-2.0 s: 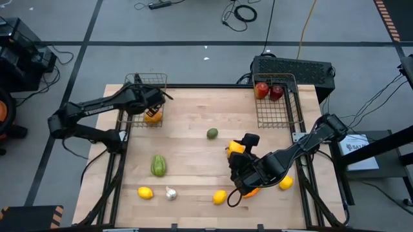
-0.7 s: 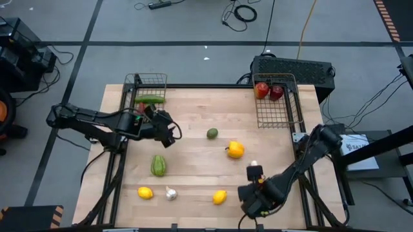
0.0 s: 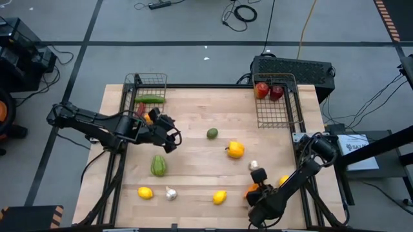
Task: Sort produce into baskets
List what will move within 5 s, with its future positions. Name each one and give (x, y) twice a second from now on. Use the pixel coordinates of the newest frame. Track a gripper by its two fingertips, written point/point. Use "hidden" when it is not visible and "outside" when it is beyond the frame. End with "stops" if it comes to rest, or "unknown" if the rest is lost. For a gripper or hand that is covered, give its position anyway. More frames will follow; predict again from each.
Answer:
orange carrot: (252, 191) (252, 191) (248, 191) (225, 169) (207, 152) (197, 143) (194, 141) (194, 144) (194, 145) (184, 136) (162, 113)
robot's left gripper: (175, 121)/(180, 131) (176, 121)/(180, 131) (176, 121)/(181, 131) (184, 123)/(187, 134) (186, 143)/(187, 157) (186, 139)/(188, 156) (188, 140)/(190, 154) (191, 144)/(192, 152) (191, 145)/(191, 150) (185, 139)/(185, 143) (162, 113)/(164, 117)
robot's right gripper: (265, 190)/(259, 178) (263, 185)/(260, 177) (260, 186)/(258, 180) (233, 178)/(232, 172) (217, 138)/(218, 133) (205, 141)/(206, 135) (202, 140)/(202, 134) (201, 143)/(201, 137) (201, 144)/(202, 137) (212, 154)/(213, 138) (223, 161)/(227, 145)

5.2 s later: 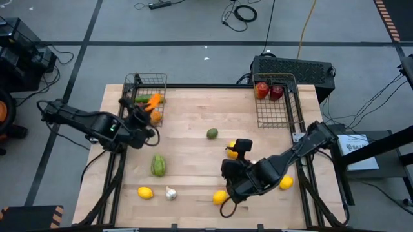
orange carrot: (152, 103) (144, 106) (146, 110) stops
robot's left gripper: (151, 104)/(154, 108) (142, 104)/(146, 108) (140, 101)/(147, 108) (157, 124)/(162, 132) (159, 155)/(161, 165) (156, 159)/(159, 170) (151, 161)/(159, 173) (148, 160)/(158, 170) (138, 154)/(148, 164) (139, 153)/(150, 163) (138, 149)/(149, 158)

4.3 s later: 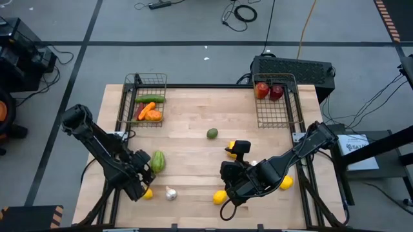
light green ridged gourd: (157, 162) (160, 162) (163, 161) (165, 161) (165, 161) (164, 161) (164, 160) (163, 158) (164, 157) (166, 140) (164, 115)
robot's left gripper: (141, 156)/(152, 166) (136, 148)/(147, 156) (148, 146)/(157, 157) (155, 146)/(165, 157) (157, 151)/(169, 162) (154, 155)/(166, 167) (155, 155)/(166, 167) (154, 153)/(165, 165) (156, 153)/(164, 164) (163, 139)/(171, 152) (153, 95)/(164, 106)

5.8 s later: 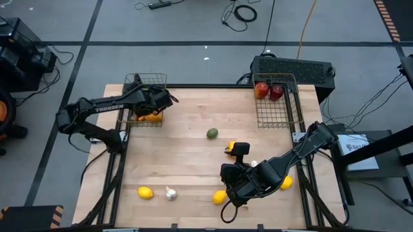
yellow lemon: (145, 193) (145, 193) (145, 193) (145, 193) (145, 193) (146, 193) (155, 195) (169, 192) (181, 183) (187, 181) (189, 179)
robot's left gripper: (139, 87)/(151, 98) (148, 116)/(158, 129) (156, 181)/(154, 201) (141, 185)/(139, 204) (145, 182)/(142, 200) (146, 185)/(144, 199) (152, 187)/(151, 198) (171, 186)/(168, 199) (183, 176)/(180, 189) (188, 172)/(185, 185) (190, 170)/(187, 183)
robot's right gripper: (222, 169)/(225, 152) (222, 169)/(225, 152) (218, 176)/(220, 159) (212, 181)/(215, 164) (212, 185)/(215, 167) (213, 185)/(215, 168) (209, 185)/(211, 167) (198, 201)/(191, 187) (190, 190)/(183, 180) (187, 184)/(179, 175) (188, 181)/(182, 175)

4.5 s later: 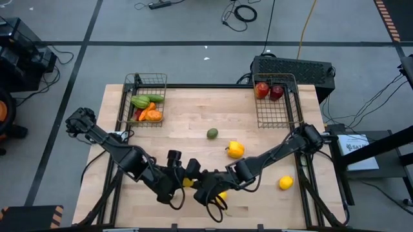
yellow lemon: (187, 181) (189, 179) (196, 175) hidden hidden hidden (269, 104) stops
robot's left gripper: (188, 172)/(185, 185) (190, 170)/(187, 183) (189, 155)/(187, 175) (181, 128)/(186, 145) (179, 123)/(185, 140) (182, 120)/(189, 136) (184, 114)/(193, 130) (203, 121)/(207, 137) (208, 125)/(212, 139) (208, 126)/(212, 139) (211, 130)/(212, 137)
robot's right gripper: (187, 184)/(179, 175) (188, 181)/(182, 175) (195, 179)/(191, 171) (226, 142)/(225, 134) (257, 101)/(262, 92) (258, 99)/(265, 93) (257, 97)/(268, 90) (251, 118)/(257, 107) (241, 138)/(245, 125) (238, 138)/(242, 124) (237, 138)/(241, 124)

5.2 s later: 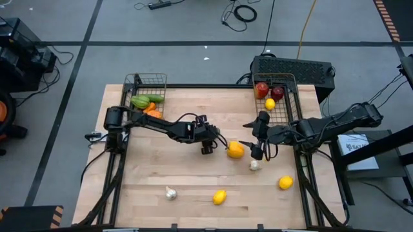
dark green avocado: hidden (220, 144) (218, 153) (218, 153) (218, 153) (223, 146) (230, 133) hidden hidden hidden hidden
robot's left gripper: (212, 129)/(213, 137) (217, 140)/(217, 150) (217, 148)/(215, 158) (217, 149)/(215, 159) (217, 149)/(215, 159) (214, 143)/(213, 156) (203, 127)/(206, 144) (201, 131)/(203, 148) (201, 131)/(204, 148) (201, 131)/(204, 148) (205, 136)/(207, 153)
robot's right gripper: (239, 142)/(242, 127) (233, 162)/(232, 147) (221, 160)/(220, 147) (218, 159)/(218, 147) (218, 157)/(218, 149) (220, 153)/(220, 145) (235, 127)/(238, 121) (266, 99)/(273, 93) (273, 102)/(281, 99) (269, 104)/(280, 98) (253, 113)/(261, 104)

